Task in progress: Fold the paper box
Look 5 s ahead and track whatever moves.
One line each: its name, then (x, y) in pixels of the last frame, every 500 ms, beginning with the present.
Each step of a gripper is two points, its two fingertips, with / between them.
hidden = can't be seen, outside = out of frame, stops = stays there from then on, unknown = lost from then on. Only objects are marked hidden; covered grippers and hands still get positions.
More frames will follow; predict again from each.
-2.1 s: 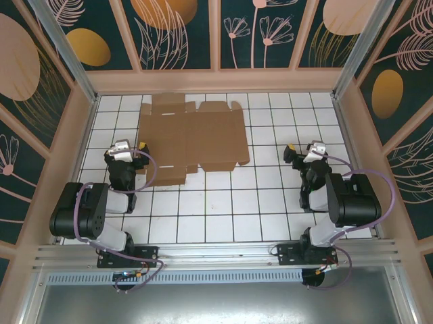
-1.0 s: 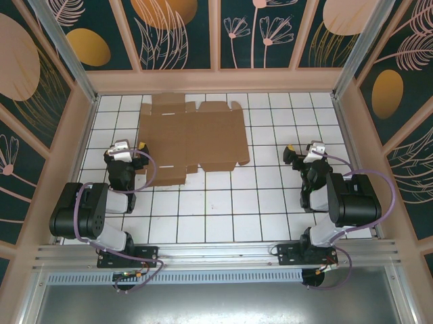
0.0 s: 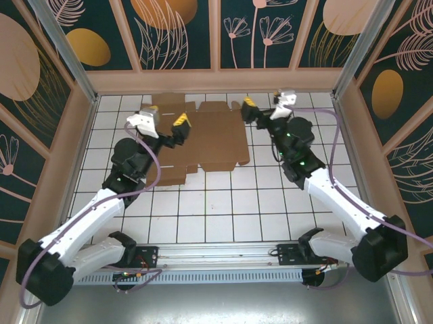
brown cardboard box blank: (189, 138) (189, 138) (189, 138) (190, 138) (194, 140) (210, 151) (225, 161) (224, 159) (219, 159) (212, 159) (212, 159)
robot's left gripper: (155, 107)/(182, 113) (164, 140)/(181, 133) (178, 136)/(178, 135) (172, 140)/(172, 139) (178, 131)/(178, 131) (222, 134)/(222, 134) (208, 116)/(208, 116) (211, 160)/(211, 160) (202, 149)/(202, 149) (209, 138)/(209, 138) (193, 136)/(194, 136)
robot's right gripper: (249, 97)/(275, 94) (241, 123)/(261, 127) (232, 128)/(232, 128) (237, 135)/(237, 135) (239, 152)/(239, 152) (202, 172)/(203, 172) (228, 138)/(228, 138) (248, 137)/(248, 137) (250, 152)/(250, 152) (227, 176)/(234, 176) (252, 131)/(266, 135)

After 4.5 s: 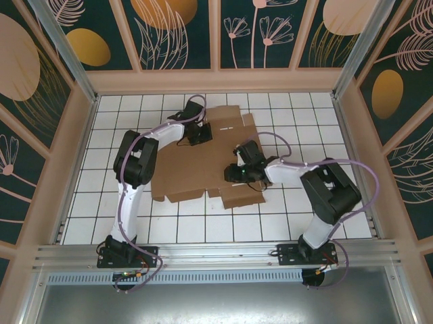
brown cardboard box blank: (212, 159) (212, 159) (212, 159) (213, 158) (215, 156) (218, 154) (218, 153) (217, 151) (224, 143) (220, 141) (215, 143)
robot's left gripper: (209, 138)/(209, 138) (193, 137)/(193, 137) (190, 155)/(190, 155) (190, 156)/(191, 155) (191, 155)/(191, 155) (193, 157)/(193, 156) (195, 157)/(195, 157) (194, 156)/(194, 155) (186, 145)/(186, 145) (185, 160)/(185, 160) (189, 162)/(189, 161)
robot's right gripper: (227, 176)/(234, 176) (252, 131)/(267, 135) (254, 145)/(266, 150) (251, 151)/(255, 152) (257, 150)/(258, 150) (257, 147)/(258, 147) (256, 153)/(262, 156) (257, 154)/(258, 155) (261, 138)/(261, 138) (253, 126)/(253, 125) (218, 142)/(219, 141)

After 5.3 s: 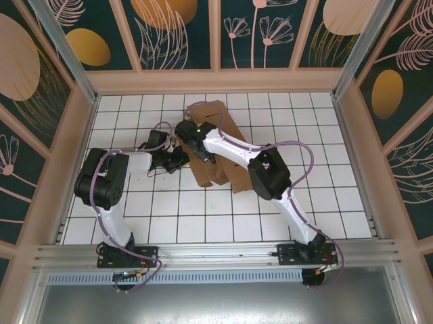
brown cardboard box blank: (216, 146) (212, 146) (214, 146) (214, 146) (212, 148) (208, 150) (207, 150) (208, 157) (214, 164) (216, 168) (216, 169)
robot's left gripper: (189, 161)/(189, 161) (185, 153)/(185, 153) (186, 152)/(186, 152) (185, 158)/(186, 158) (186, 159)/(186, 159) (182, 139)/(182, 139) (181, 158)/(181, 158) (199, 175)/(199, 175) (222, 179)/(223, 179) (224, 152)/(224, 152) (209, 140)/(209, 140)
robot's right gripper: (213, 149)/(214, 149) (220, 132)/(222, 132) (236, 129)/(239, 128) (249, 134)/(252, 133) (246, 138)/(250, 135) (248, 133)/(259, 130) (240, 165)/(243, 164) (239, 142)/(243, 141) (229, 138)/(234, 138) (231, 139)/(239, 139) (247, 110)/(259, 112)

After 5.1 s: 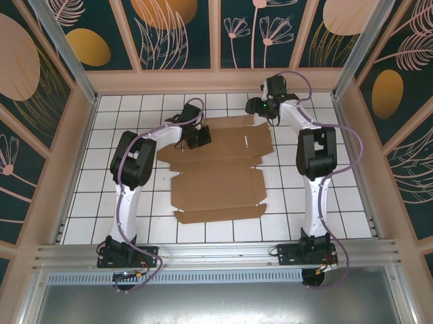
brown cardboard box blank: (216, 169) (217, 168) (217, 168) (219, 168) (219, 167) (219, 167) (223, 163) (227, 157) (231, 151) (223, 158) (224, 163)
robot's left gripper: (209, 142)/(209, 142) (209, 141)/(209, 141) (209, 140)/(209, 140) (209, 140)/(209, 140) (209, 140)/(209, 140) (210, 140)/(210, 140) (210, 140)/(210, 140) (212, 140)/(212, 140) (209, 140)/(210, 140) (222, 147)/(222, 146) (209, 136)/(209, 136)
robot's right gripper: (248, 109)/(261, 112) (247, 120)/(251, 121) (241, 120)/(243, 120) (235, 120)/(238, 118) (256, 114)/(269, 116) (260, 131)/(269, 135) (252, 134)/(256, 137) (258, 135)/(259, 135) (265, 119)/(265, 119) (243, 126)/(245, 125) (243, 130)/(246, 129)

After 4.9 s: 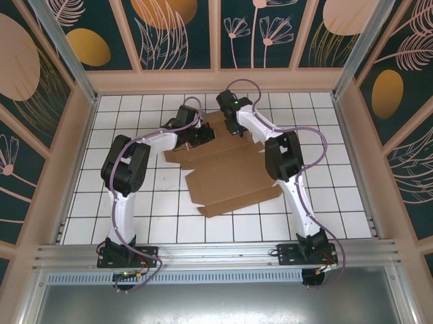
robot's left gripper: (214, 136)/(214, 136) (207, 140)/(207, 140) (206, 141)/(207, 141) (206, 141)/(206, 141) (206, 141)/(206, 141) (206, 141)/(206, 141) (206, 141)/(206, 141) (207, 141)/(207, 141) (213, 144)/(213, 143) (183, 117)/(193, 111) (175, 118)/(184, 112)
robot's right gripper: (242, 129)/(244, 127) (256, 135)/(259, 135) (261, 140)/(264, 139) (260, 141)/(269, 137) (261, 141)/(273, 143) (258, 158)/(267, 160) (258, 153)/(263, 153) (245, 154)/(246, 154) (242, 132)/(254, 130) (229, 140)/(245, 137) (221, 144)/(239, 140)

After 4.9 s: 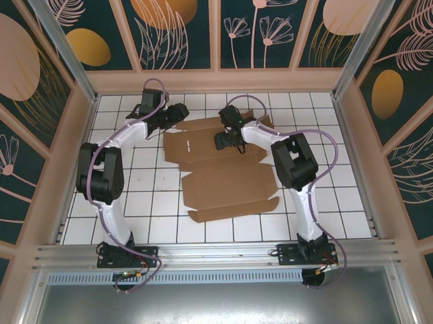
robot's left gripper: (176, 119)/(186, 112) (169, 118)/(181, 111) (171, 124)/(182, 120) (176, 124)/(185, 120) (184, 123)/(191, 118) (192, 122)/(199, 117) (154, 136)/(164, 128) (169, 144)/(175, 139) (181, 142)/(183, 139) (183, 138)/(184, 137) (189, 133)/(189, 133)

